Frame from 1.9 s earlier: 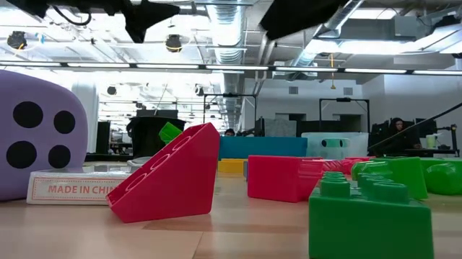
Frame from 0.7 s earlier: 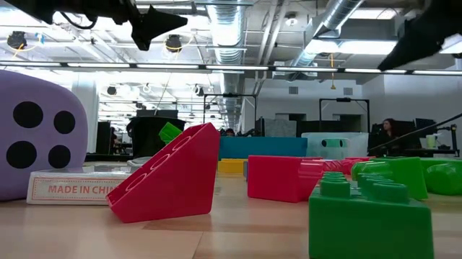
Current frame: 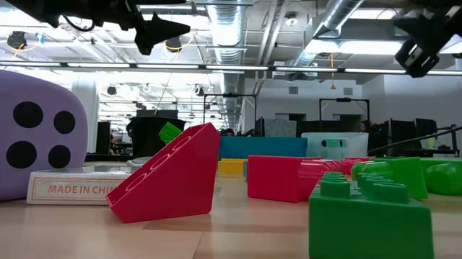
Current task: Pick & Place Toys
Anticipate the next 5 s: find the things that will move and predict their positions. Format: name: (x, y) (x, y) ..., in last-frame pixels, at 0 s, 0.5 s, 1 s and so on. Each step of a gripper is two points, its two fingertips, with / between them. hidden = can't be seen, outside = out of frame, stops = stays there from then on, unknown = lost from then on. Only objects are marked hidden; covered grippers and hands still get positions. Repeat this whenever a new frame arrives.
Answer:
robot's left gripper: (190, 28)/(187, 0) (188, 28)/outside (190, 18)/outside (180, 14)/outside (184, 13)/outside (194, 43)/(198, 18) (204, 105)/(212, 89) (214, 136)/(226, 132) (212, 155)/(225, 155) (216, 154)/(228, 153) (216, 153)/(229, 152)
robot's right gripper: outside/(395, 20) (391, 9)/(380, 28) (364, 20)/(358, 34) (336, 30)/(337, 44) (332, 30)/(333, 43) (323, 30)/(323, 44) (308, 38)/(308, 53) (312, 23)/(309, 40) stops

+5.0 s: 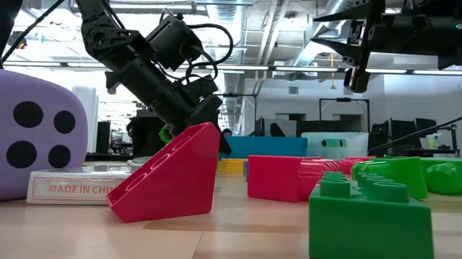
yellow toy block: (232, 166) (232, 166) (234, 165) (247, 134) (224, 75) (212, 60) (228, 81) (243, 99) hidden hidden hidden
robot's left gripper: (216, 153)/(229, 152) (221, 163)/(234, 163) (224, 166)/(234, 165) (238, 151)/(247, 145) (214, 78)/(221, 70) (192, 42)/(198, 34) (225, 87)/(232, 80) (245, 91)/(253, 78) (251, 78)/(258, 53) outside (230, 12)/outside
robot's right gripper: (312, 24)/(309, 40) (312, 23)/(309, 40) (312, 23)/(310, 40) (312, 24)/(309, 41) (311, 13)/(308, 29) (310, 16)/(306, 32) (314, 3)/(310, 19) outside/(312, 13) outside/(316, 3) outside/(320, 15) outside/(303, 11)

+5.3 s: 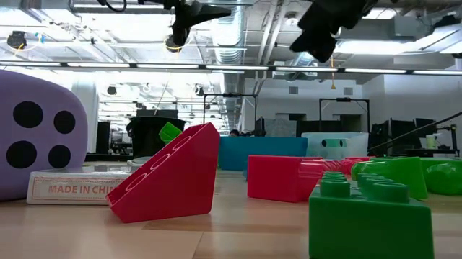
red rectangular toy block: (284, 178) (284, 178) (284, 178) (284, 178) (284, 178) (284, 178) (284, 178) (284, 178) (284, 178) (286, 179) (294, 180)
robot's left gripper: (231, 11)/outside (231, 12)/outside (220, 18)/outside (169, 29)/(172, 5) (166, 37)/(167, 11) (173, 35)/(174, 10) (174, 38)/(177, 13) (174, 38)/(178, 14) (174, 40)/(179, 16) stops
robot's right gripper: (301, 27)/(293, 49) (276, 22)/(263, 58) (300, 20)/(280, 56) (291, 22)/(274, 57) (258, 51)/(255, 79) (270, 61)/(266, 95) (290, 60)/(281, 96) (295, 94)/(282, 114) (301, 131)/(289, 143) (292, 173)/(281, 178) (270, 165)/(263, 171)

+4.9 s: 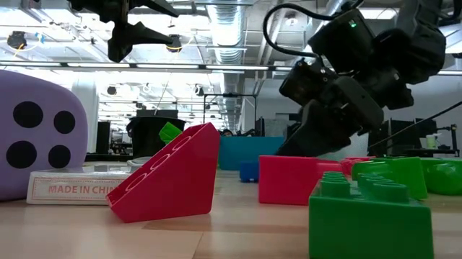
blue toy block: (266, 172) (266, 153) (266, 133) (268, 79) (270, 25) (267, 26) (267, 44) (262, 81) (239, 88) hidden hidden
robot's left gripper: (174, 41)/(179, 17) (173, 42)/(179, 18) (173, 44)/(178, 22) (172, 45)/(178, 22) (175, 51)/(182, 31) (177, 59)/(185, 42) stops
robot's right gripper: (272, 165)/(264, 171) (276, 177)/(272, 180) (271, 132)/(268, 143) (262, 42)/(263, 59) (267, 20)/(271, 36) (263, 22)/(266, 37) (263, 36)/(266, 49) (259, 78)/(263, 89) (234, 83)/(240, 94) (239, 89)/(247, 100) (250, 75)/(256, 83)

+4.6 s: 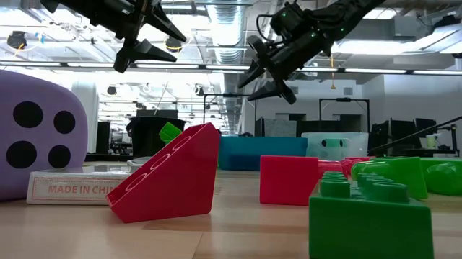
robot's right gripper: (238, 88)/(247, 99) (257, 67)/(261, 75) (305, 69)/(309, 74) (312, 102)/(312, 102) (317, 120)/(317, 120) (325, 123)/(325, 123) (324, 123)/(324, 123) (321, 122)/(321, 122) (323, 146)/(323, 146) (326, 140)/(326, 140) (329, 140)/(329, 140)

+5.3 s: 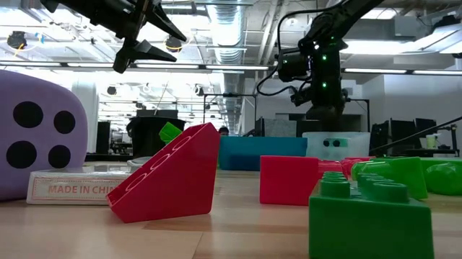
robot's left gripper: (177, 59)/(186, 41) (177, 59)/(186, 40) (177, 59)/(186, 40) (178, 57)/(187, 38) (176, 60)/(185, 42) (176, 55)/(182, 38) (94, 7)/outside outside outside (74, 31)/outside (95, 32)/outside
robot's right gripper: (330, 136)/(330, 136) (332, 136)/(332, 136) (329, 140)/(329, 140) (329, 127)/(329, 127) outside outside outside outside outside outside outside

